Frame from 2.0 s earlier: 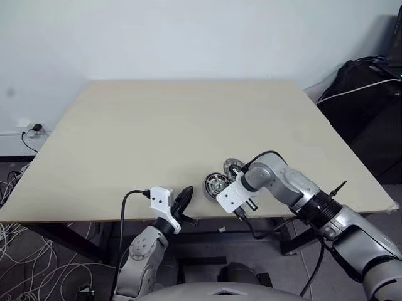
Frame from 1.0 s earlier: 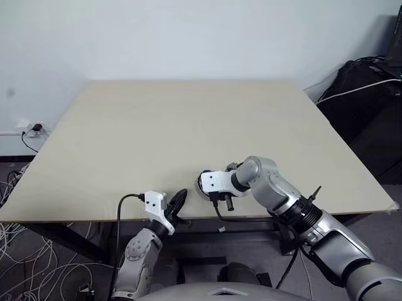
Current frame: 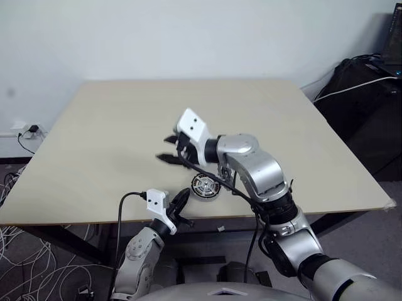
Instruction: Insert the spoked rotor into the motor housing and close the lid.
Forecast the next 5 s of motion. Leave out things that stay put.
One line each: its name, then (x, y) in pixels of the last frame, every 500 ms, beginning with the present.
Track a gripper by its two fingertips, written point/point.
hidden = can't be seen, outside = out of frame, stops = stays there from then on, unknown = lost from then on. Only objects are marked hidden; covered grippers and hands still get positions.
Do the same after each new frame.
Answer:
grey motor housing with hinged lid: (210, 183) (210, 183) (209, 183) (208, 183) (207, 184) (206, 184) (205, 184) (205, 184) (203, 184) stops
right gripper: (156, 156)/(163, 140) (220, 137)/(222, 135) (242, 170)/(244, 168) (211, 165)/(213, 163) (194, 163)/(196, 161) (211, 143)/(213, 142) (238, 151)/(240, 149) (223, 163)/(225, 161) (209, 172)/(210, 171) (197, 177)/(200, 174) (205, 169)/(214, 162)

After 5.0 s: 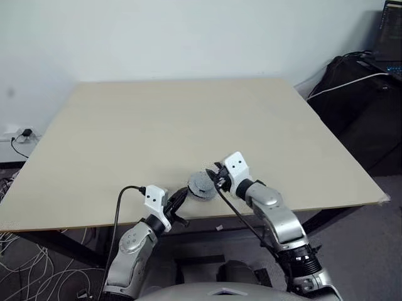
right gripper: (205, 169)/(214, 162) (197, 181)/(208, 166) (195, 191)/(205, 173) (197, 191)/(205, 175) (196, 187)/(206, 172) stops

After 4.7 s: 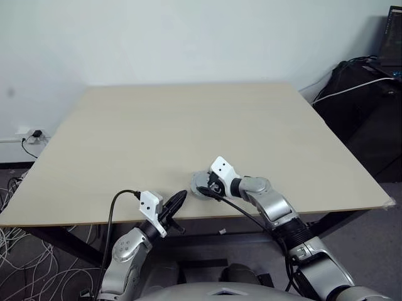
left gripper: (186, 190)/(187, 192) (185, 184)/(186, 186) (184, 179)/(186, 181) (187, 174)/(188, 176) (193, 172)/(194, 174) (195, 173)/(195, 175) (191, 175)/(192, 177) (193, 176)/(194, 178) (196, 176)/(197, 178) (198, 177)/(199, 179) (200, 177)/(200, 179)
right gripper: (196, 187)/(207, 172) (195, 187)/(206, 173) (195, 187)/(206, 173) (193, 187)/(205, 173) (192, 187)/(205, 173) (192, 188)/(204, 173) (192, 188)/(203, 173) (191, 188)/(204, 172) (193, 186)/(208, 169) (201, 180)/(217, 165) (210, 175)/(224, 166)

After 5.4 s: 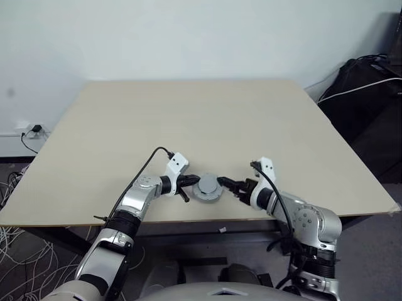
grey motor housing with hinged lid: (207, 188) (207, 188) (207, 188) (206, 188) (206, 188) (205, 188) (204, 187) (202, 187) stops
left gripper: (200, 177)/(200, 179) (200, 177)/(200, 179) (199, 177)/(200, 179) (199, 177)/(200, 179) (198, 177)/(199, 179) (198, 177)/(199, 179) (196, 177)/(197, 179) (194, 177)/(195, 179) (192, 176)/(193, 178) (191, 176)/(192, 177) (190, 171)/(190, 173)
right gripper: (217, 179)/(221, 182) (211, 185)/(217, 190) (212, 185)/(217, 191) (209, 176)/(215, 184) (207, 178)/(213, 187) (203, 185)/(210, 191) (206, 181)/(212, 188) (200, 182)/(208, 191) (202, 182)/(208, 190) (203, 185)/(209, 192) (204, 186)/(209, 192)

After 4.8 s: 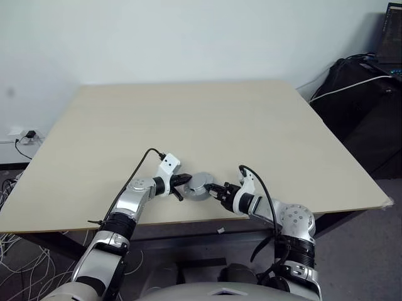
grey motor housing with hinged lid: (199, 186) (200, 186) (199, 185) (196, 178) (192, 170) (188, 165) (181, 170) (178, 174) (172, 182) (168, 184) (166, 184)
left gripper: (192, 176)/(192, 177) (187, 165)/(188, 167) (176, 162)/(177, 163) (171, 173)/(171, 175) (170, 182)/(170, 186) (174, 184)/(173, 195) (169, 178)/(173, 189) (163, 178)/(169, 190) (164, 174)/(169, 188) (166, 174)/(168, 187) (163, 174)/(165, 187)
right gripper: (203, 186)/(209, 192) (205, 186)/(210, 192) (205, 184)/(209, 191) (202, 177)/(207, 184) (199, 169)/(203, 177) (194, 164)/(199, 173) (188, 169)/(193, 177) (185, 173)/(190, 181) (179, 180)/(185, 188) (176, 181)/(183, 190) (174, 181)/(180, 189)

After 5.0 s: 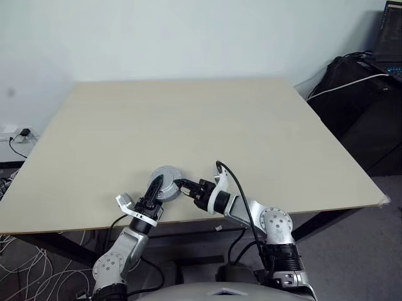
grey motor housing with hinged lid: (166, 184) (164, 185) (136, 171) (122, 154) (114, 160) (110, 166) (110, 167) (110, 170) stops
left gripper: (163, 174)/(165, 187) (160, 176)/(162, 187) (131, 163)/(133, 174) (117, 147)/(119, 159) (109, 152)/(112, 164) (105, 157)/(109, 169) (106, 157)/(110, 170) (107, 158)/(111, 174) (115, 177)/(117, 189) (138, 184)/(157, 190) (150, 182)/(174, 190)
right gripper: (174, 181)/(180, 189) (178, 173)/(183, 182) (187, 169)/(192, 176) (188, 174)/(207, 168) (196, 182)/(217, 171) (199, 184)/(220, 172) (199, 186)/(220, 174) (198, 187)/(219, 174) (200, 189)/(221, 178) (208, 198)/(229, 186) (210, 196)/(233, 184)

